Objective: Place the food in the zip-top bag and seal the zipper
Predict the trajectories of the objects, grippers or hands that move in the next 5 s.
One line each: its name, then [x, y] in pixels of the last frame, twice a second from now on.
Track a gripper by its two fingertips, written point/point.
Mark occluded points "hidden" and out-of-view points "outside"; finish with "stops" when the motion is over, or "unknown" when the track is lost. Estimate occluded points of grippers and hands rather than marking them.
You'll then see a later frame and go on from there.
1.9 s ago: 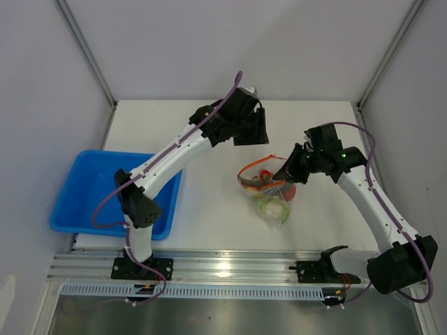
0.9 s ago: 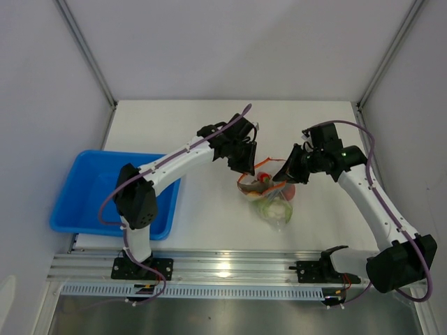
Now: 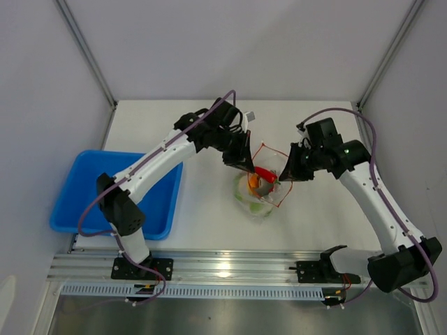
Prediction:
clear zip-top bag of toy food with orange zipper: [263, 183] [263, 184] [261, 186] [252, 186] [260, 179] [262, 192] [262, 195] [262, 195] [262, 195] [263, 194] [253, 185]
robot's left gripper: [254, 171]/[254, 171] [254, 170]/[254, 170] [251, 179]/[251, 179] [249, 166]/[249, 166] [248, 162]/[248, 162] [250, 167]/[250, 167] [248, 168]/[248, 168] [228, 176]/[240, 174] [235, 188]/[248, 187] [244, 189]/[244, 189] [259, 165]/[259, 165]
robot's right gripper: [280, 178]/[280, 178] [272, 167]/[272, 167] [267, 176]/[267, 176] [264, 172]/[264, 172] [265, 165]/[265, 165] [262, 176]/[266, 176] [260, 160]/[268, 160] [255, 164]/[262, 163] [257, 163]/[263, 162] [263, 162]/[263, 162] [268, 163]/[268, 163]

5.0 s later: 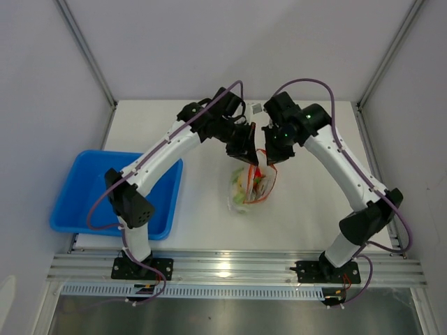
clear zip-top bag of toy food with orange zipper: [252, 183] [262, 202] [263, 207] [263, 209] [261, 208] [261, 208] stops
robot's left gripper: [258, 164]/[258, 164] [254, 190]/[254, 190] [263, 190]/[263, 190] [257, 193]/[271, 196] [250, 176]/[268, 183] [253, 180]/[276, 192] [239, 178]/[261, 193] [235, 183]/[256, 196] [245, 192]/[252, 196] [247, 192]/[250, 193] [249, 191]/[252, 192]
robot's right gripper: [268, 163]/[268, 163] [276, 176]/[276, 176] [271, 177]/[271, 177] [269, 179]/[269, 179] [270, 179]/[270, 179] [270, 178]/[270, 178] [265, 179]/[265, 179] [262, 178]/[262, 178] [258, 173]/[265, 179] [271, 160]/[279, 166] [269, 167]/[284, 180]

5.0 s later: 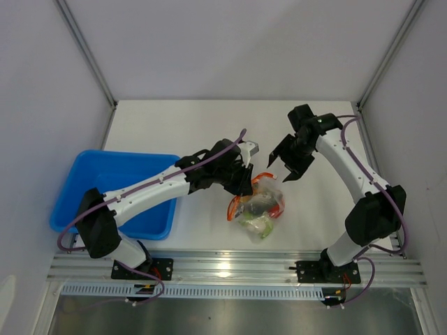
clear zip-top bag of toy food with orange zipper: [258, 207] [257, 206] [257, 206] [263, 190] [264, 188] [264, 189] [264, 191] [264, 192] [263, 192] [259, 195] [252, 202]
robot's left gripper: [249, 191]/[252, 192] [249, 191]/[252, 193] [248, 191]/[252, 193] [239, 187]/[256, 197] [248, 164]/[267, 177] [257, 157]/[278, 172] [256, 162]/[280, 174] [260, 167]/[270, 172] [264, 175]/[264, 175] [256, 173]/[256, 173] [255, 186]/[255, 186]
robot's right gripper: [269, 167]/[283, 180] [265, 172]/[273, 179] [264, 177]/[264, 177] [269, 150]/[269, 150] [272, 151]/[272, 151] [271, 150]/[271, 150] [272, 153]/[272, 153] [273, 156]/[273, 156] [271, 157]/[274, 161] [270, 147]/[282, 153] [265, 158]/[276, 157]

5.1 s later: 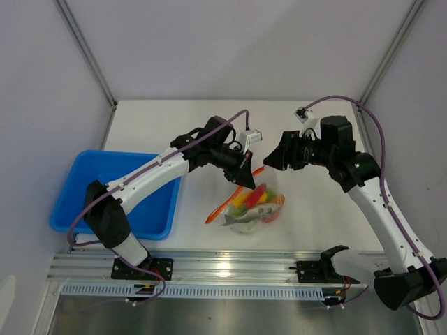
clear zip-top bag of toy food with orange zipper: [251, 203] [246, 206] [243, 206] [242, 208] [241, 208] [240, 207] [237, 205] stops
robot's left gripper: [255, 187]/[255, 187] [248, 192]/[248, 192] [247, 193]/[247, 193] [247, 194]/[247, 194] [246, 192]/[246, 192] [246, 187]/[247, 187] [252, 167]/[256, 169] stops
robot's right gripper: [265, 160]/[276, 158] [263, 173]/[268, 169] [261, 177]/[265, 173] [258, 178]/[262, 175] [254, 181]/[255, 180] [252, 179]/[252, 179] stops

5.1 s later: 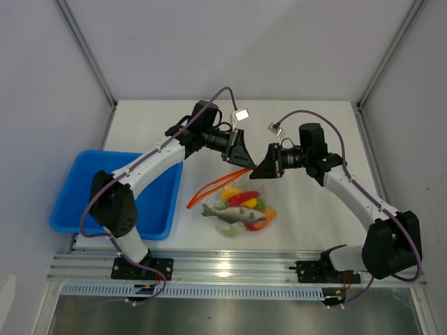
clear zip-top bag of toy food with orange zipper: [236, 204] [236, 204] [236, 202] [237, 200] [239, 199] [242, 197] [246, 196] [245, 197] [244, 198] [249, 195] [256, 192]
robot's left gripper: [253, 167]/[255, 168] [254, 168]/[254, 168] [254, 167]/[254, 167] [252, 169]/[252, 169] [248, 174]/[248, 174] [239, 178]/[239, 178] [231, 184]/[231, 184] [229, 186]/[229, 186] stops
robot's right gripper: [250, 176]/[250, 176] [250, 176]/[250, 176] [250, 173]/[250, 173] [253, 170]/[253, 170] [256, 167]/[256, 167] [260, 163]/[260, 163] [265, 159]/[265, 159] [252, 158]/[254, 158] [252, 160]/[252, 160] [265, 155]/[265, 155] [279, 154]/[279, 154]

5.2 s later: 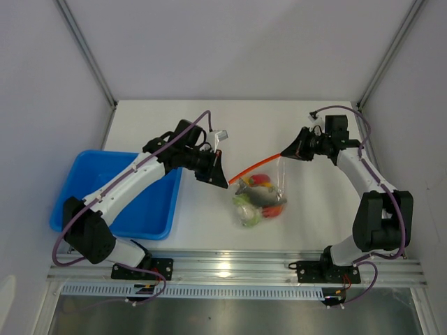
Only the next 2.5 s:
clear zip-top bag of toy food with orange zipper: [259, 191] [257, 182] [260, 172] [263, 163] stops
robot's left gripper: [227, 187]/[227, 187] [212, 180]/[231, 184] [209, 175]/[229, 179] [211, 173]/[230, 178] [212, 174]/[231, 178] [213, 180]/[232, 180]
robot's right gripper: [282, 154]/[282, 154] [282, 149]/[282, 149] [291, 136]/[291, 136] [291, 145]/[295, 149] [290, 134]/[308, 145] [283, 157]/[305, 165]

